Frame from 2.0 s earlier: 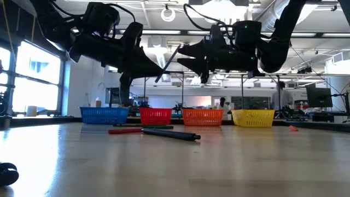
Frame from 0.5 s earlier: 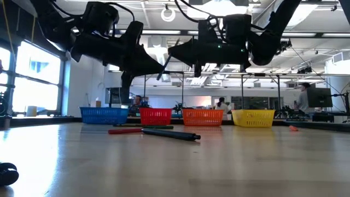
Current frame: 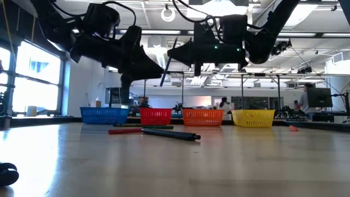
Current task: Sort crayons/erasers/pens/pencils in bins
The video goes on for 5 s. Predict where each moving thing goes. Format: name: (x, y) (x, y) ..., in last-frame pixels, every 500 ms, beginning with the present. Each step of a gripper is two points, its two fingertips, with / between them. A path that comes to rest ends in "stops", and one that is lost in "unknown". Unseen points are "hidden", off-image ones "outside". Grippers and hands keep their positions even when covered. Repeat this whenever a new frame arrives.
blue pen: (169, 62) (179, 69) (200, 74) (236, 95) (246, 105) hidden hidden hidden hidden hidden hidden
robot's left gripper: (161, 76)/(163, 72) (157, 83)/(160, 77) (155, 84)/(157, 81) (155, 83)/(156, 82) (155, 83)/(156, 82) (155, 83)/(156, 82) (155, 84)/(156, 83) (154, 87)/(155, 86) (152, 90)/(153, 89) (151, 91)/(152, 90) (147, 98)/(148, 98)
robot's right gripper: (169, 54)/(169, 54) (177, 62)/(177, 62) (195, 68)/(195, 68) (233, 94)/(234, 94) (245, 106)/(245, 106) (244, 107)/(247, 107) (234, 86)/(234, 86) (205, 76)/(205, 76) (186, 82)/(186, 82) (202, 78)/(202, 78) (204, 72)/(204, 72)

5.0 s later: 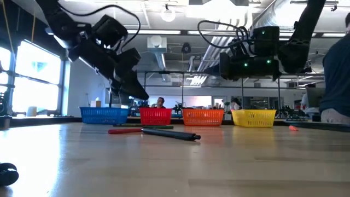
red pen: (125, 131) (125, 131) (125, 131) (125, 131) (125, 131) (125, 131) (124, 131) (124, 123) (130, 108) (137, 100) hidden
robot's left gripper: (147, 98)/(148, 98) (129, 107)/(129, 107) (113, 113)/(113, 113) (96, 117)/(93, 116) (118, 120)/(120, 119) (117, 132)/(119, 132) (116, 133)/(117, 133) (115, 121)/(115, 121) (124, 105)/(124, 105) (133, 99)/(133, 99) (135, 95)/(135, 95)
robot's right gripper: (204, 72)/(204, 72) (204, 73)/(204, 73) (202, 69)/(202, 69) (198, 65)/(198, 65) (196, 64)/(196, 64) (196, 66)/(196, 66) stops

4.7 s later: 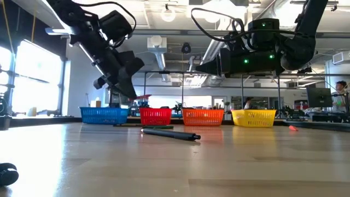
robot's left gripper: (134, 98)/(134, 98) (144, 94)/(144, 94) (159, 108)/(159, 108) (159, 111)/(161, 111) (166, 100)/(167, 100) (157, 84)/(157, 84) (140, 82)/(140, 82) (133, 80)/(133, 80) (129, 77)/(129, 77) stops
robot's right gripper: (197, 69)/(197, 69) (197, 69)/(197, 69) (197, 69)/(197, 69) (197, 69)/(197, 69) (196, 69)/(196, 69) (196, 70)/(196, 70) (198, 74)/(198, 74) (198, 75)/(198, 75) (194, 86)/(194, 86) (199, 92)/(199, 92) (222, 102)/(222, 102)

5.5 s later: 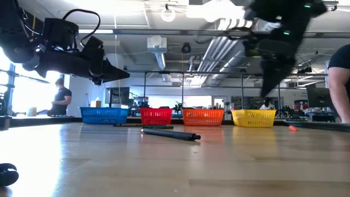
green pen: hidden hidden hidden hidden hidden hidden (335, 92) (300, 85) (260, 88) (250, 102) hidden
robot's left gripper: (130, 76)/(130, 76) (130, 76)/(130, 76) (134, 68)/(134, 68) (134, 68)/(134, 68) (134, 68)/(134, 68) (135, 62)/(136, 62) (136, 58)/(136, 58) (136, 57)/(136, 57) (137, 56)/(137, 56) (139, 61)/(139, 61) (138, 67)/(138, 67)
robot's right gripper: (264, 97)/(264, 97) (327, 97)/(327, 97) outside outside outside outside outside (268, 74)/(268, 74) (240, 76)/(240, 76) (239, 98)/(239, 98) (240, 103)/(242, 103)

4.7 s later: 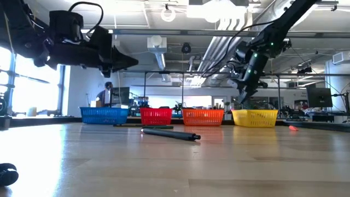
orange crayon: (293, 128) (293, 128) (293, 128) (293, 128) (293, 128) (294, 128) (286, 125) (235, 92) (207, 66) (197, 54) hidden
robot's left gripper: (139, 63)/(139, 63) (138, 69)/(138, 69) (136, 74)/(136, 74) (137, 74)/(137, 74) (137, 78)/(137, 78) (139, 74)/(139, 74) (139, 75)/(139, 74) (142, 74)/(142, 74) (170, 71)/(170, 70) (184, 59)/(187, 61) (179, 38)/(183, 40)
robot's right gripper: (239, 102)/(240, 102) (240, 102)/(243, 102) (240, 92)/(240, 92) (258, 92)/(258, 92) (282, 111)/(282, 111) (287, 125)/(293, 125) (292, 128)/(293, 128) (227, 86)/(227, 86) (208, 67)/(208, 67) (196, 50)/(196, 50) (188, 37)/(188, 37)

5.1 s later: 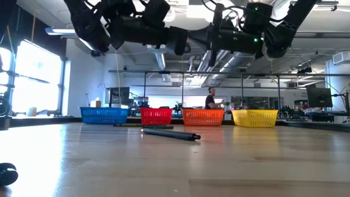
orange crayon: hidden hidden hidden hidden hidden (178, 70) (153, 79) (125, 91) hidden hidden hidden
robot's left gripper: (180, 37)/(184, 39) (181, 33)/(186, 34) (183, 29)/(187, 30) (185, 30)/(186, 30) (185, 42)/(185, 42) (185, 70)/(185, 70) (150, 76)/(150, 76) (115, 100)/(115, 100) (109, 110)/(111, 110) (115, 97)/(118, 97) (131, 85)/(131, 84)
robot's right gripper: (187, 35)/(187, 36) (187, 31)/(187, 32) (186, 28)/(186, 28) (185, 26)/(185, 27) (188, 29)/(189, 37) (191, 49)/(193, 54) (195, 76)/(195, 76) (194, 77)/(194, 77) (193, 75)/(193, 75) (194, 77)/(194, 77) (200, 77)/(200, 77)

